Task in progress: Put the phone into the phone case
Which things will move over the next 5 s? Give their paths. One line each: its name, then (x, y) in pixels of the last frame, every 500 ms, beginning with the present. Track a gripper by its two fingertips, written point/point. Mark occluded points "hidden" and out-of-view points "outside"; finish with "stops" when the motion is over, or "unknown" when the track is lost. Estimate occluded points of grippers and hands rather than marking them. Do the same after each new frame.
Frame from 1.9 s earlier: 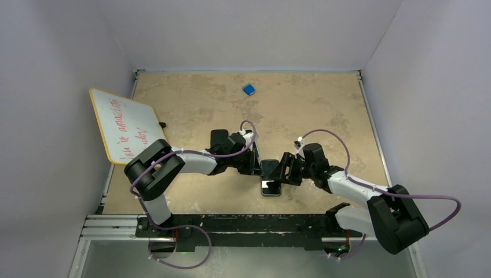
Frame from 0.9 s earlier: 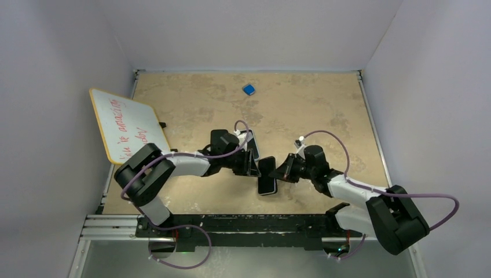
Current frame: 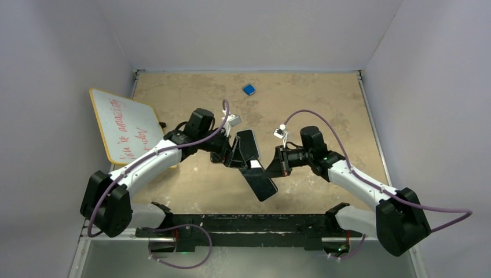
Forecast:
black phone in dark case: (258, 179) (254, 181) (258, 175) (257, 154) (256, 144) (255, 147) (254, 151) (253, 147) (252, 145) (252, 150) (253, 154)
robot's left gripper: (238, 159)/(247, 166) (245, 169)/(248, 171) (249, 166)/(250, 166) (244, 142)/(244, 142) (243, 140)/(243, 140) (241, 144)/(243, 142) (242, 147)/(242, 147) (240, 146)/(240, 145) (239, 146)/(239, 145) (240, 151)/(240, 150) (240, 150)/(241, 150)
robot's right gripper: (261, 177)/(261, 177) (257, 178)/(257, 178) (260, 160)/(267, 158) (271, 144)/(278, 146) (270, 147)/(270, 148) (269, 150)/(269, 150) (266, 151)/(268, 153) (266, 154)/(267, 155) (267, 153)/(267, 153) stops

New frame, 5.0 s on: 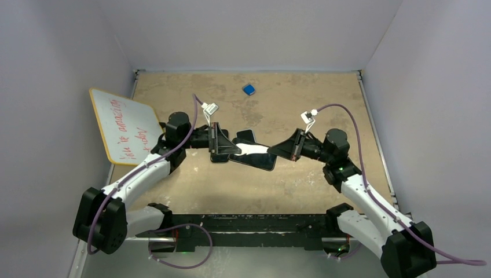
black phone in dark case: (253, 154) (252, 158) (258, 176) (256, 173) (255, 164) (255, 160) (259, 147) (260, 139) (260, 141) (261, 142) (268, 143)
robot's left gripper: (240, 150)/(241, 150) (240, 154)/(241, 154) (248, 168)/(248, 169) (242, 152)/(245, 155) (238, 147)/(242, 148) (239, 146)/(240, 146) (235, 149)/(241, 148) (249, 158)/(251, 156) (252, 157)/(253, 156) (252, 158)/(253, 157) (245, 155)/(252, 154)
robot's right gripper: (268, 150)/(268, 150) (266, 153)/(270, 149) (253, 168)/(255, 165) (254, 163)/(254, 163) (255, 151)/(255, 151) (256, 149)/(256, 149) (262, 139)/(262, 139) (265, 131)/(265, 131) (265, 132)/(265, 132) (266, 134)/(266, 135) (267, 139)/(267, 139)

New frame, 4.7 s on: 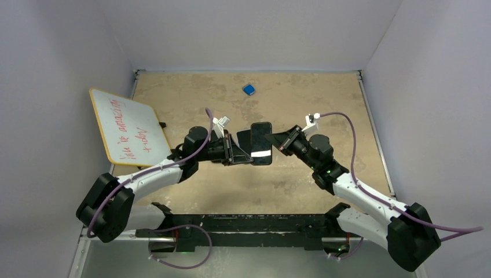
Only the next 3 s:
black phone in dark case: (262, 144) (274, 143) (278, 145) stops
robot's left gripper: (252, 159)/(252, 158) (235, 145)/(249, 148) (217, 145)/(236, 152) (215, 145)/(234, 152) (215, 145)/(234, 152) (213, 144)/(233, 149) (212, 136)/(232, 138)
robot's right gripper: (266, 136)/(266, 136) (273, 136)/(273, 136) (280, 139)/(280, 139) (280, 138)/(280, 138) (279, 139)/(286, 143) (284, 131)/(300, 136) (295, 131)/(313, 133)

